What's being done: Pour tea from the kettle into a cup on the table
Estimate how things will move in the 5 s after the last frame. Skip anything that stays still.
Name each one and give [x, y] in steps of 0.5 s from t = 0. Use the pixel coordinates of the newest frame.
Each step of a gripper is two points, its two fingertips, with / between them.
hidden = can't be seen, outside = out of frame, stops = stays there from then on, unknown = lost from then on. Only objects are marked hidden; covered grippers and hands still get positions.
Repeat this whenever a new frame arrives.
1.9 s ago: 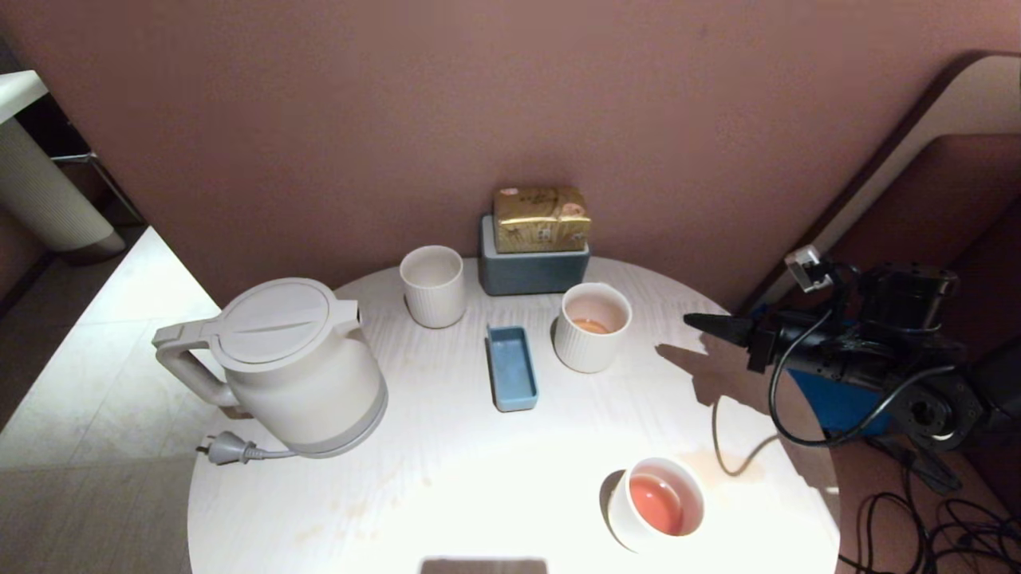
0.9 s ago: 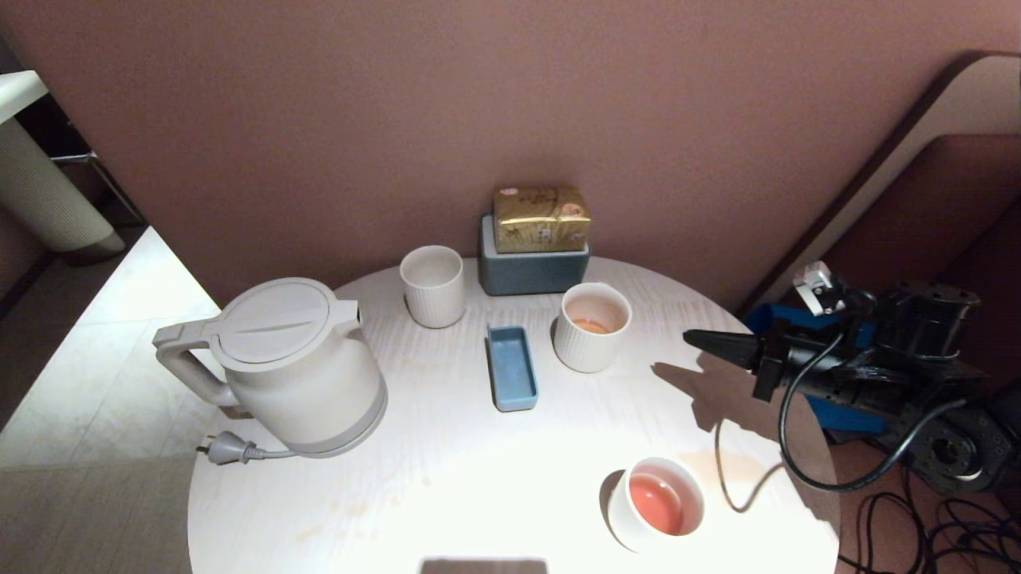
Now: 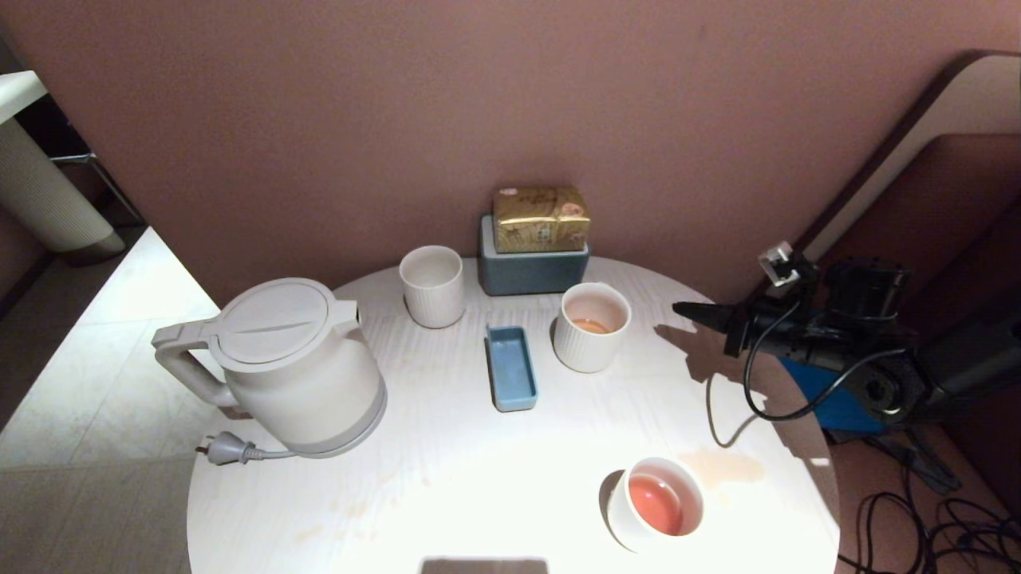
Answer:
robot's right gripper: [680, 303]/[681, 303] [658, 292]/[659, 291] [630, 301]/[631, 300] [613, 285]/[613, 284] [611, 280]/[611, 279] [611, 278]/[612, 278] [615, 275]/[616, 274] [618, 274]/[618, 273] [618, 281]/[624, 272] [620, 293]/[635, 273] [620, 294]/[639, 269]

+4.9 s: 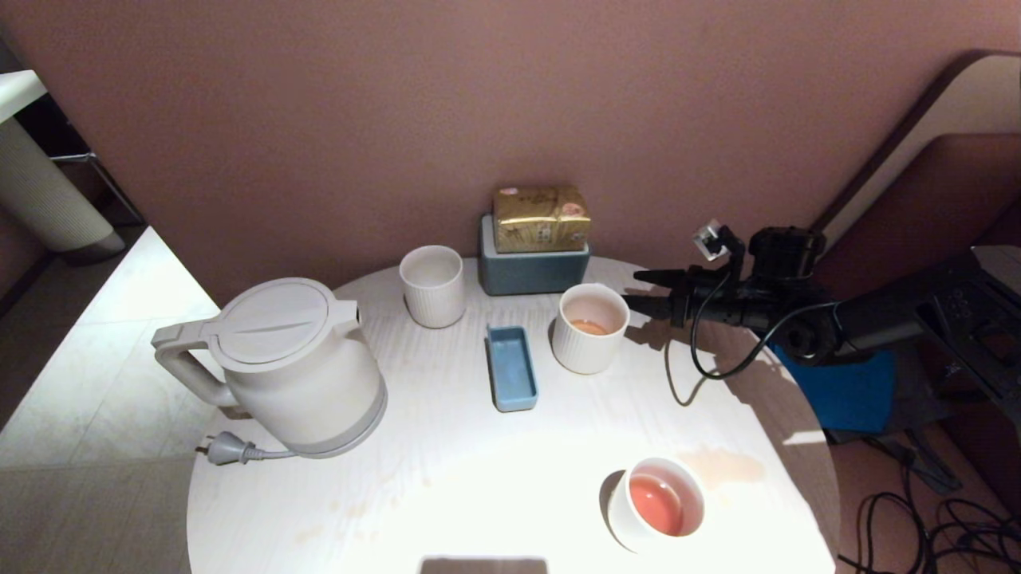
robot's right gripper: [620, 293]/[639, 269] [621, 294]/[642, 268] [626, 289]/[648, 263] [626, 293]/[648, 265] [623, 293]/[645, 265] [612, 292]/[634, 263] [598, 294]/[619, 265] [590, 293]/[612, 263] [591, 288]/[613, 258] [595, 286]/[617, 257] [599, 282]/[622, 253]

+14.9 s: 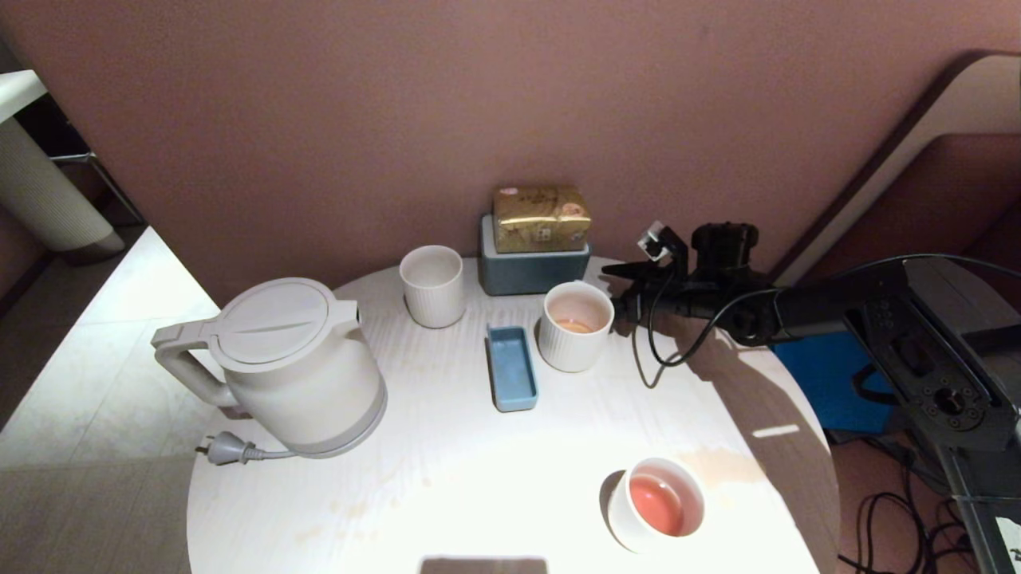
white ribbed mug with tea: [574, 327] [570, 333] [565, 341] stops
robot's right gripper: [580, 295]/[606, 263] [583, 307]/[609, 275] [592, 320]/[618, 286] [599, 332]/[625, 296] [600, 329]/[627, 292] [592, 312]/[620, 276] [585, 311]/[612, 277] [586, 309]/[613, 276] [586, 301]/[613, 272] [581, 307]/[607, 277] [567, 306]/[594, 275]

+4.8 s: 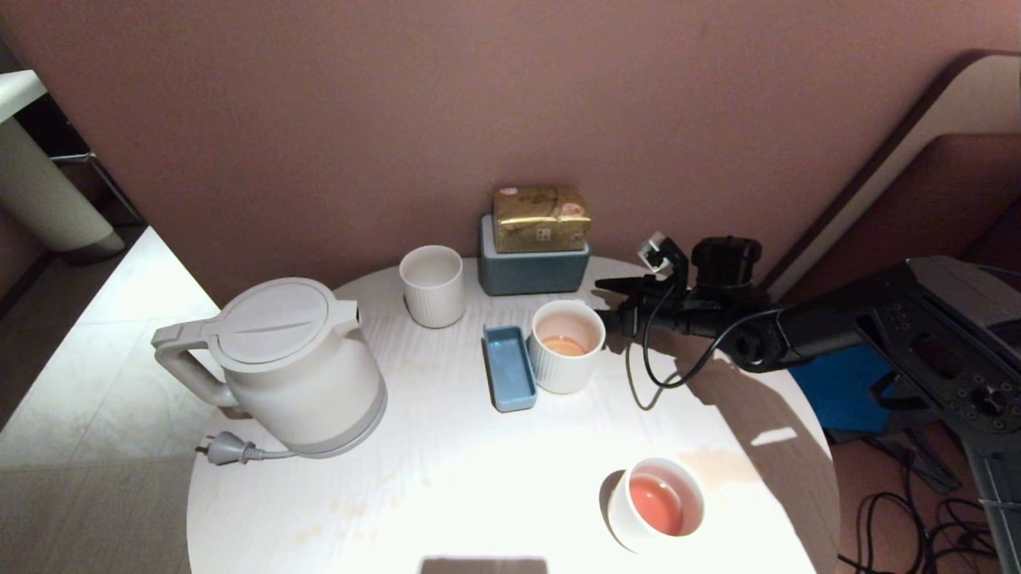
white ribbed mug with tea: [566, 346] [567, 344] [569, 340] [571, 333] [570, 335] [570, 335] [570, 335] [571, 332] [573, 329] [578, 326] [589, 323]
robot's right gripper: [573, 307]/[599, 277] [566, 304]/[595, 274] [575, 297]/[604, 267] [587, 299]/[617, 269] [599, 305]/[630, 273] [596, 302]/[627, 270] [583, 299]/[614, 267] [575, 292]/[609, 261] [570, 288]/[604, 259] [576, 278]/[591, 266] [586, 284]/[588, 282]

